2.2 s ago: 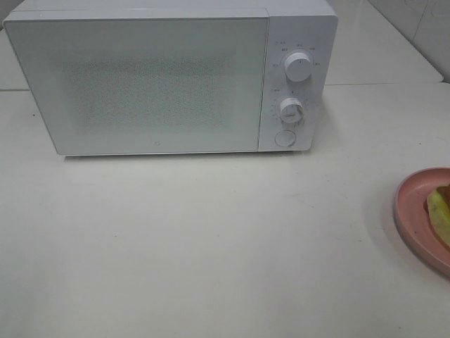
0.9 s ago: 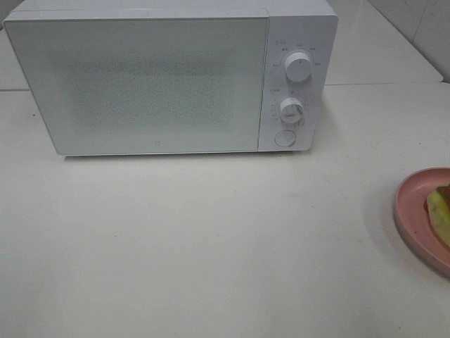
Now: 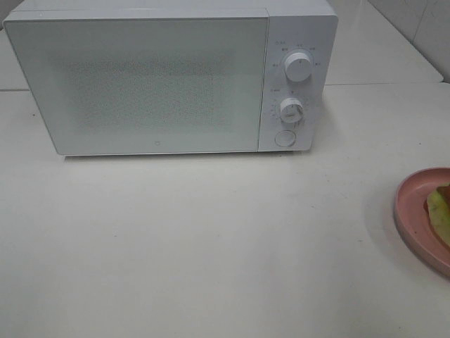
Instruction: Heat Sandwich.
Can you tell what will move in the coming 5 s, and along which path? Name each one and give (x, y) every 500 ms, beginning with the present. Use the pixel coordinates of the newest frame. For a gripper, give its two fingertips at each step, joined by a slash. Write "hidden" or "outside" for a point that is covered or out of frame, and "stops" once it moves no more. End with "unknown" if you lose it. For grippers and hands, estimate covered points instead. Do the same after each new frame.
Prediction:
black robot gripper: outside outside (410, 90)/(412, 81) (361, 102)/(364, 93) (320, 131)/(323, 122) (287, 158)/(290, 151) (290, 151)/(294, 143) (303, 149)/(306, 144) (306, 171)/(308, 167) (311, 162)/(313, 158) (295, 146)/(297, 143)

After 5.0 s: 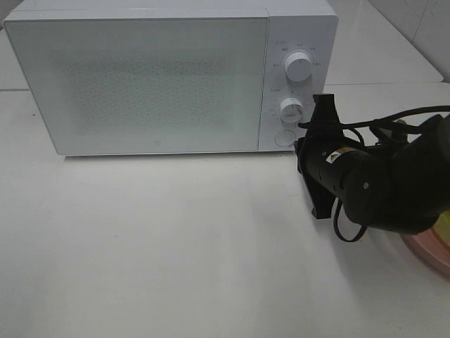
white microwave door: (146, 86) (146, 86) (146, 86) (146, 86) (145, 90) (116, 130) (88, 155) (77, 163) stops
black robot gripper: (295, 146)/(297, 143) (285, 139)/(287, 136) (283, 139)/(285, 136) (283, 137)/(285, 134) (281, 136)/(283, 133) (281, 136)/(283, 133) (280, 136)/(282, 133) (282, 136)/(284, 133) (283, 141)/(285, 138) (283, 156)/(286, 153) (290, 181)/(297, 178)

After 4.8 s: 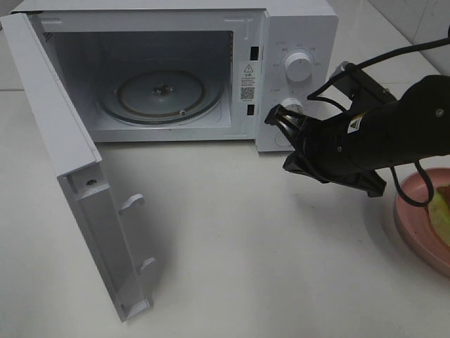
pink plate: (449, 225) (449, 225) (449, 225) (449, 225) (449, 225) (449, 225) (449, 225) (449, 225) (449, 225) (449, 223) (449, 215)
sandwich: (449, 213) (449, 213) (449, 213) (449, 213) (449, 213) (449, 213) (449, 213) (449, 213) (449, 213) (449, 211) (449, 202)
black robot gripper: (283, 168)/(287, 165) (305, 196)/(323, 192) (348, 201)/(395, 192) (373, 203)/(443, 193) (379, 224)/(447, 215) (378, 242)/(442, 232) (381, 247)/(434, 238) (389, 246)/(425, 239) (401, 243)/(415, 237) (404, 245)/(417, 239) (408, 243)/(420, 235)

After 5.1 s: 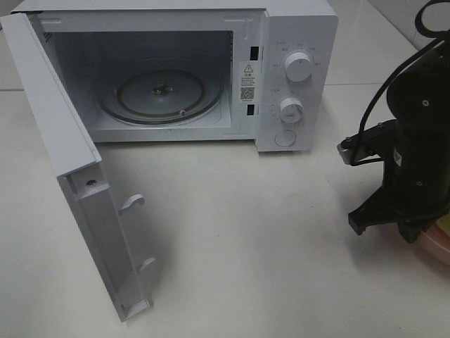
pink plate: (449, 213) (449, 197) (433, 180) (389, 163) (344, 146) (300, 154) (263, 152) (235, 166) (226, 163) (193, 150) (175, 134)
sandwich: (449, 201) (449, 183) hidden hidden (337, 125) (299, 137) (262, 134) (231, 149) (222, 149) (191, 135) (172, 122)
black robot gripper: (409, 242)/(420, 234) (409, 235)/(418, 226) (396, 217)/(406, 208) (369, 203)/(378, 195) (343, 190)/(350, 181) (320, 199)/(328, 189) (301, 197)/(308, 187) (280, 209)/(287, 199) (266, 201)/(273, 192) (229, 183)/(234, 175) (209, 162)/(214, 154)

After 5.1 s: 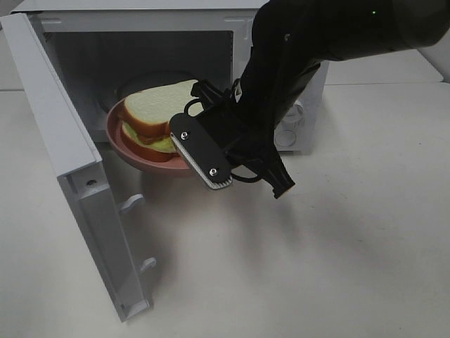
pink plate: (172, 130) (159, 120) (155, 111) (159, 99) (163, 95) stops
sandwich: (169, 119) (157, 111) (153, 101) (158, 90) (162, 86) (167, 84) stops
black robot gripper: (205, 158)/(210, 150) (188, 144)/(193, 137) (179, 132)/(183, 125) (176, 121)/(180, 114) (176, 117)/(179, 111) (176, 116)/(179, 109) (179, 119)/(182, 105) (182, 121)/(185, 102) (192, 130)/(193, 103) (214, 147)/(215, 116) (242, 169)/(245, 136)

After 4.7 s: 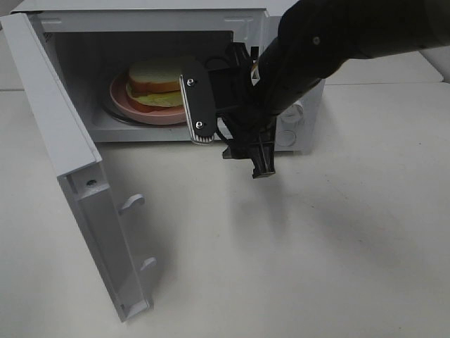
black robot gripper: (225, 156)/(226, 123) (254, 178)/(258, 144) (291, 192)/(301, 159) (363, 199)/(382, 170) (426, 210)/(449, 180) outside outside outside outside outside outside

